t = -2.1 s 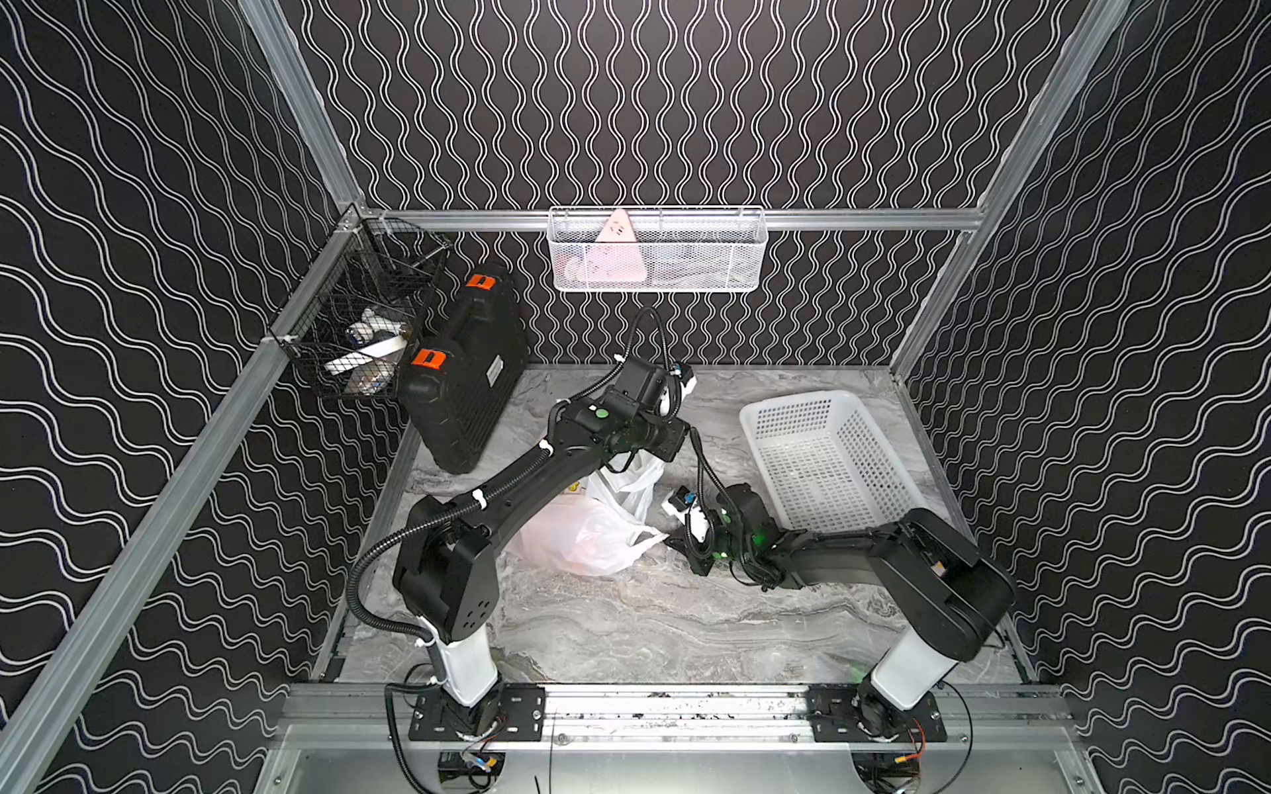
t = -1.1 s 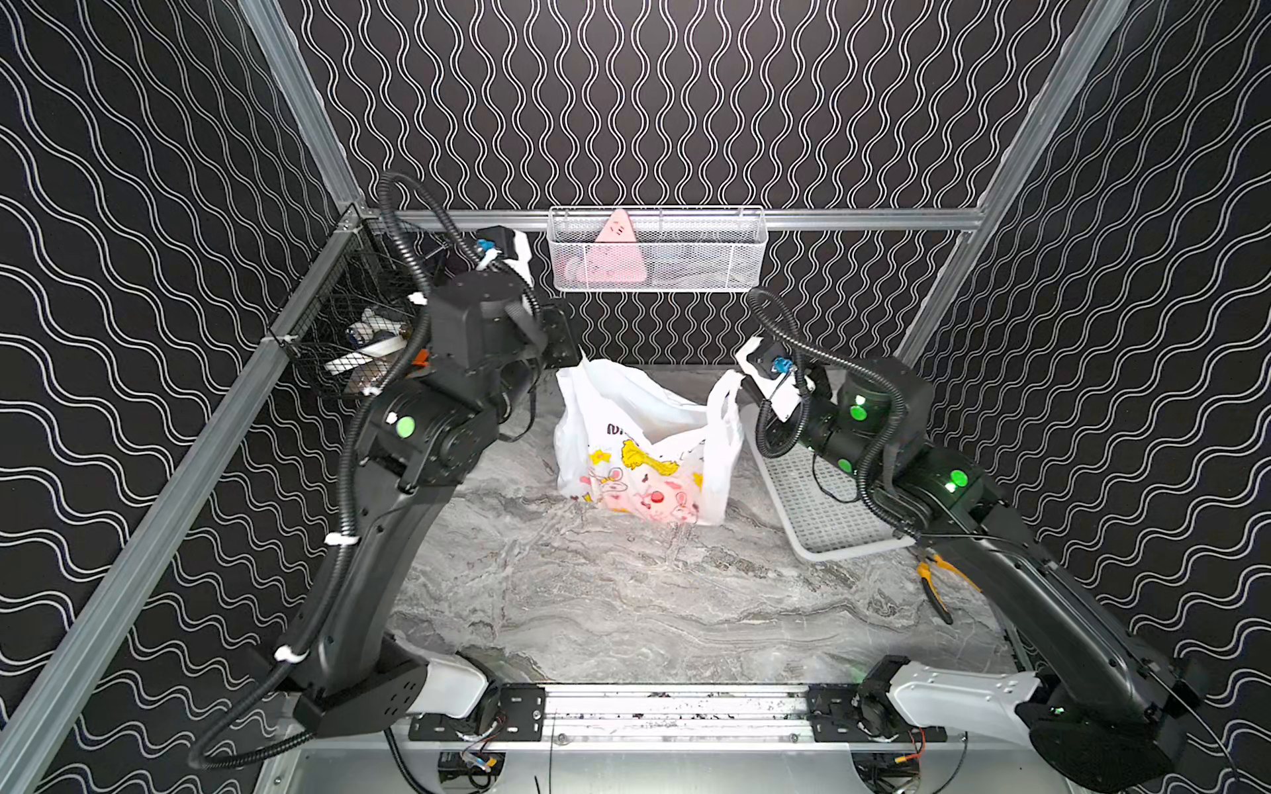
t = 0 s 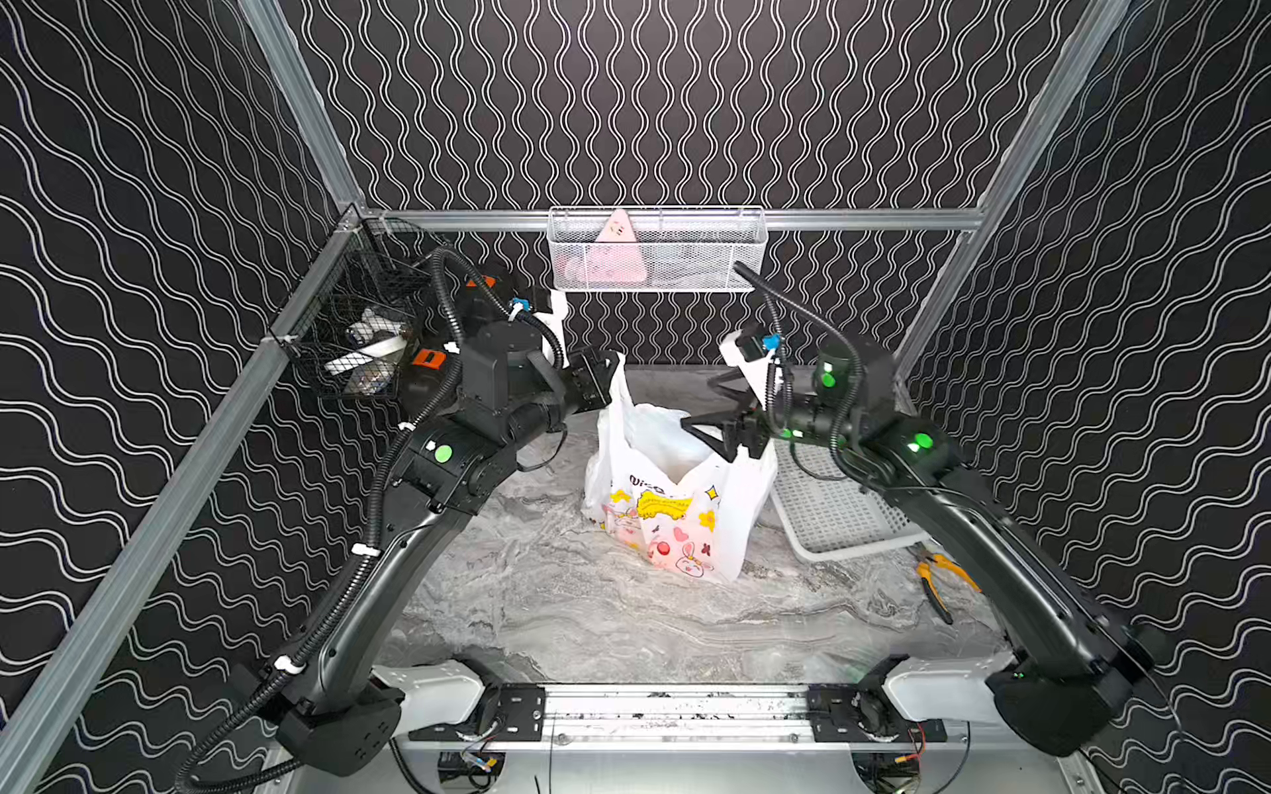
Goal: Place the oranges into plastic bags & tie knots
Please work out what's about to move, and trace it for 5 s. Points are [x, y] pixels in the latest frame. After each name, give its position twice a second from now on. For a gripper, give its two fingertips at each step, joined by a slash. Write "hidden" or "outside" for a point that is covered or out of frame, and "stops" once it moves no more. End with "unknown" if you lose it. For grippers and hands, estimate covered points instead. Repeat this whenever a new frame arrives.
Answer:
robot's left gripper: [615, 356]/[616, 356] [617, 353]/[618, 353] [615, 348]/[616, 348] [604, 347]/[619, 343] [574, 378]/[621, 371] [619, 369]/[634, 367] [625, 364]/[626, 364] [618, 360]/[619, 360] [590, 379]/[616, 367] [605, 414]/[619, 406] [629, 412]/[632, 411]
robot's right gripper: [682, 422]/[707, 385] [627, 407]/[635, 377] [603, 411]/[609, 387] [597, 405]/[597, 405] [602, 406]/[602, 405] [602, 412]/[602, 412] [601, 420]/[601, 419] [604, 438]/[604, 438] stops

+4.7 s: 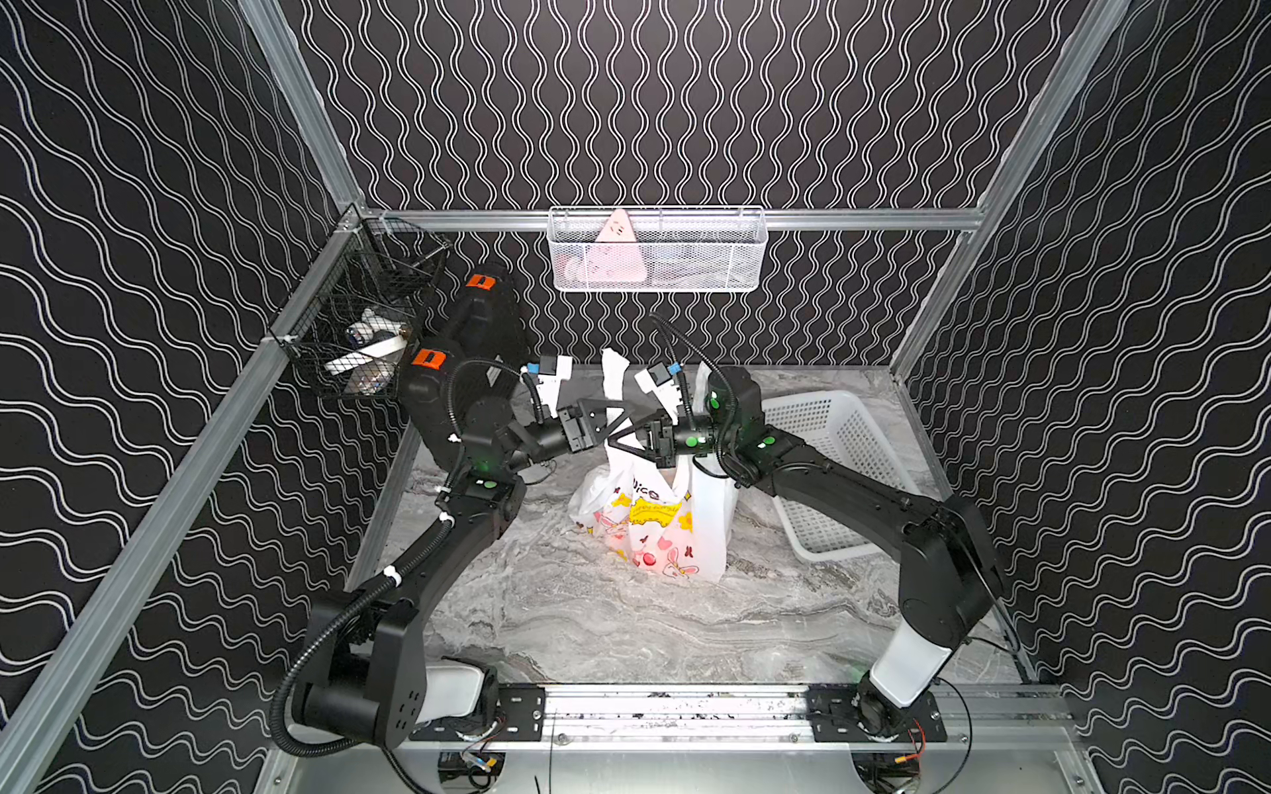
white printed plastic bag with oranges: [657, 496] [657, 494] [659, 491] [661, 489] [661, 490] [661, 490] [663, 466] [674, 473] [677, 486] stops
robot's left gripper: [622, 412]/[632, 408] [630, 406]/[631, 406] [624, 399]/[625, 399] [624, 401]/[624, 401] [625, 402]/[625, 402] [625, 403]/[625, 403] [615, 394]/[615, 394] [658, 421]/[658, 421] [669, 441]/[670, 441] stops
robot's right gripper: [608, 441]/[608, 441] [610, 439]/[611, 438] [665, 407]/[687, 400] [730, 405]/[766, 408] [691, 386]/[734, 384] [709, 388]/[720, 387] [715, 373]/[716, 373] [693, 395]/[693, 395] [679, 412]/[679, 411] [700, 428]/[724, 402] [671, 448]/[702, 415]

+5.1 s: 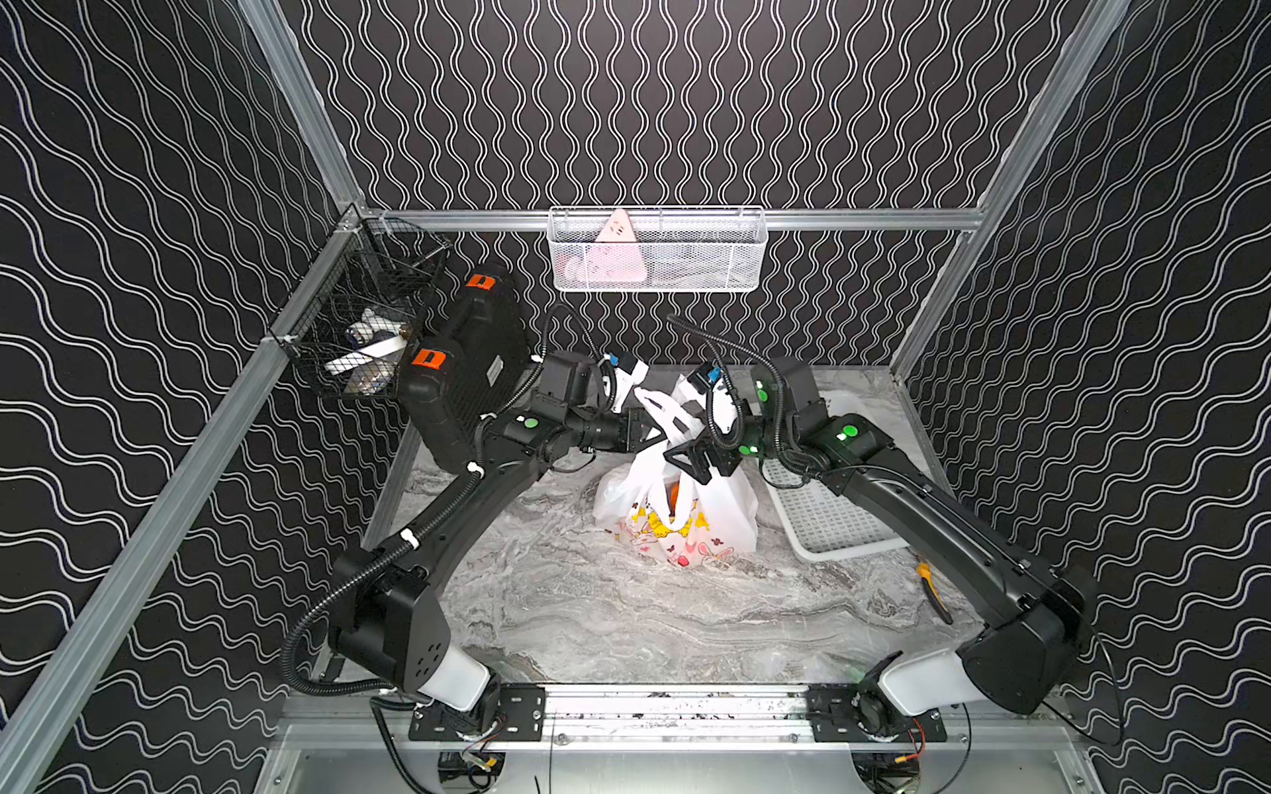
robot's right gripper: [667, 454]/[698, 418] [681, 440]/[688, 431] [689, 440]/[689, 439] [677, 447]/[678, 446] [678, 453]/[678, 452] [676, 454]/[677, 454] [703, 421]/[720, 412] [687, 388]/[701, 392] [691, 384]/[692, 384] [707, 398]/[707, 398] [682, 462]/[682, 462]

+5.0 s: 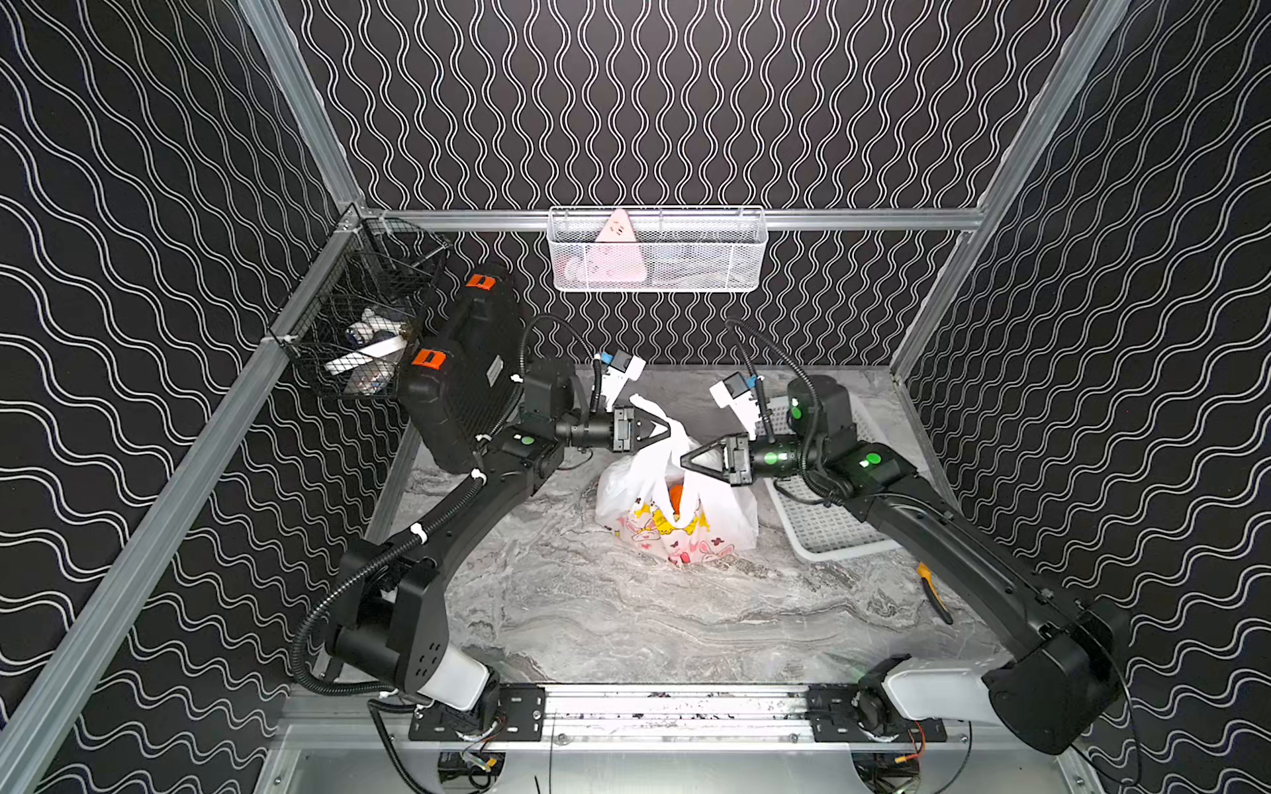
robot's left gripper: [674, 427]/[675, 427] [672, 426]/[672, 426] [668, 427]/[668, 427] [665, 423]/[671, 423] [668, 423]/[668, 423] [668, 422]/[669, 422] [669, 423]/[669, 423] [670, 422]/[670, 422] [672, 423]/[672, 423] [671, 421]/[673, 421] [633, 438]/[654, 437]
robot's right gripper: [682, 462]/[682, 462] [665, 455]/[665, 455] [652, 443]/[652, 442] [645, 442]/[646, 441] [649, 446]/[656, 441] [680, 458]/[693, 445] [680, 452]/[693, 426] [670, 448]/[677, 428] [656, 437]/[658, 430] [651, 425]/[651, 423] [660, 435]/[660, 434]

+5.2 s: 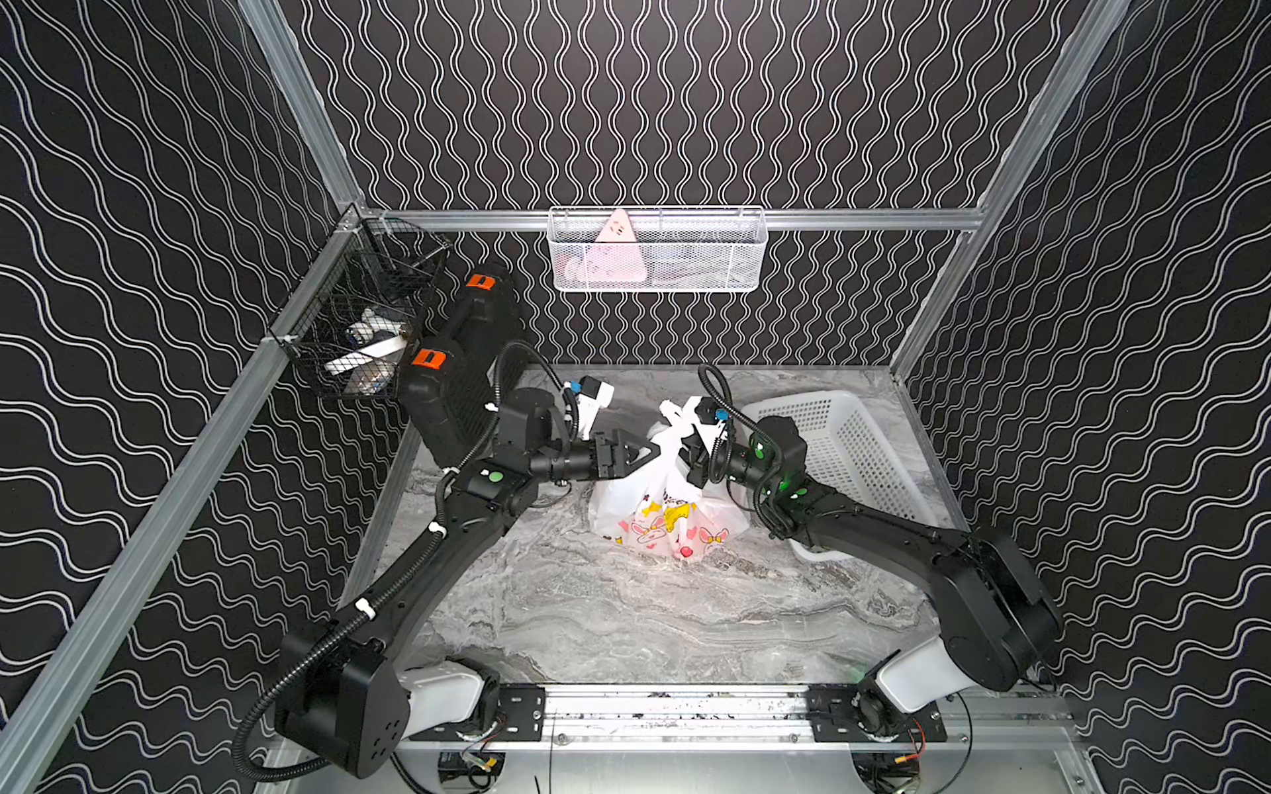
robot's left gripper: [640, 454]/[659, 451] [659, 498]/[675, 493] [632, 458]/[647, 449] [658, 443]/[666, 434] [659, 441]/[660, 440] [657, 434]/[657, 434] [657, 434]/[658, 433] [657, 433]/[658, 433] [646, 414]/[646, 414] [627, 400]/[628, 399] [616, 402]/[616, 401]
robot's right gripper: [659, 432]/[660, 432] [661, 441]/[662, 440] [659, 441]/[660, 440] [657, 441]/[658, 440] [656, 443]/[658, 441] [678, 474]/[697, 447] [669, 456]/[689, 421] [641, 447]/[655, 418] [663, 441]/[664, 441] [685, 509]/[686, 508] [694, 561]/[694, 561]

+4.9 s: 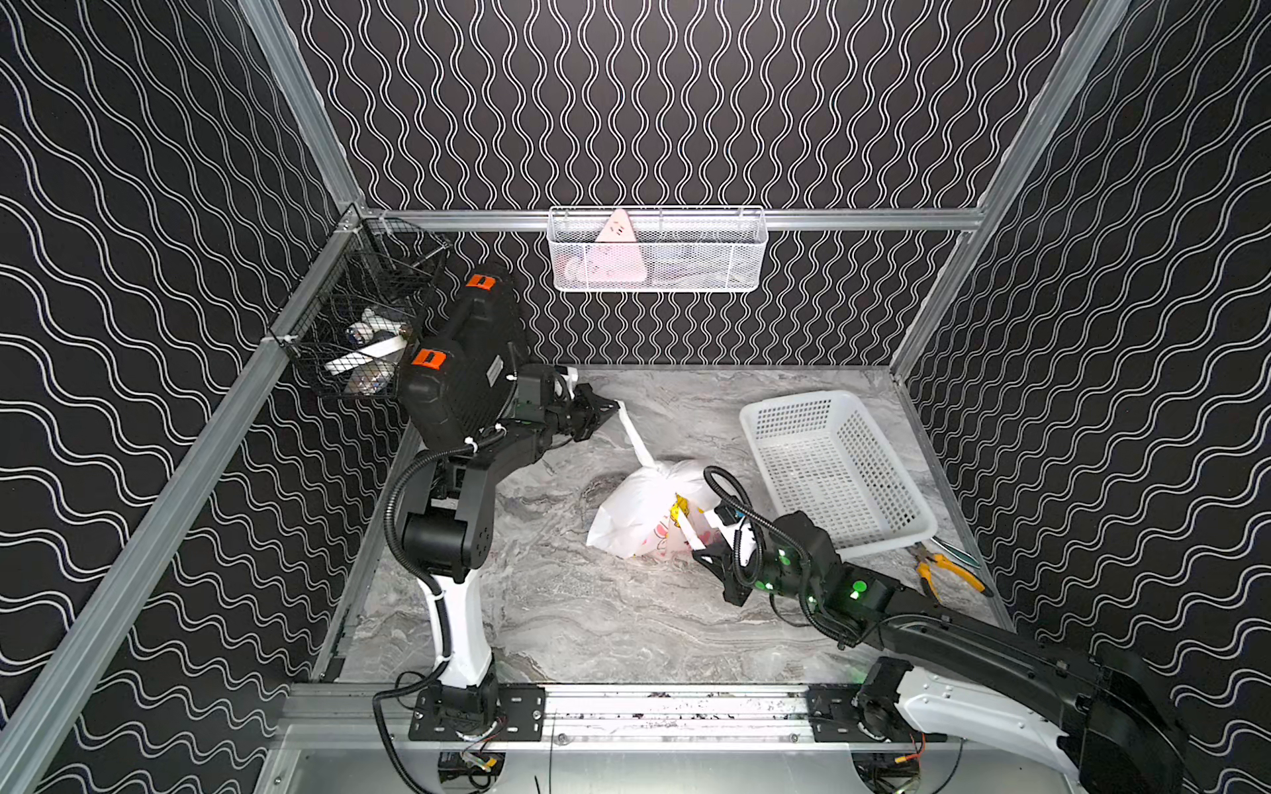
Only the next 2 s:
robot's left gripper: [615, 403]/[615, 402] [594, 391]/[599, 385] [559, 411]/[592, 392] [539, 454]/[582, 449] [503, 498]/[550, 500]
robot's right gripper: [693, 558]/[694, 557] [684, 571]/[700, 553] [743, 456]/[790, 448] [823, 478]/[869, 491] [819, 468]/[863, 479]

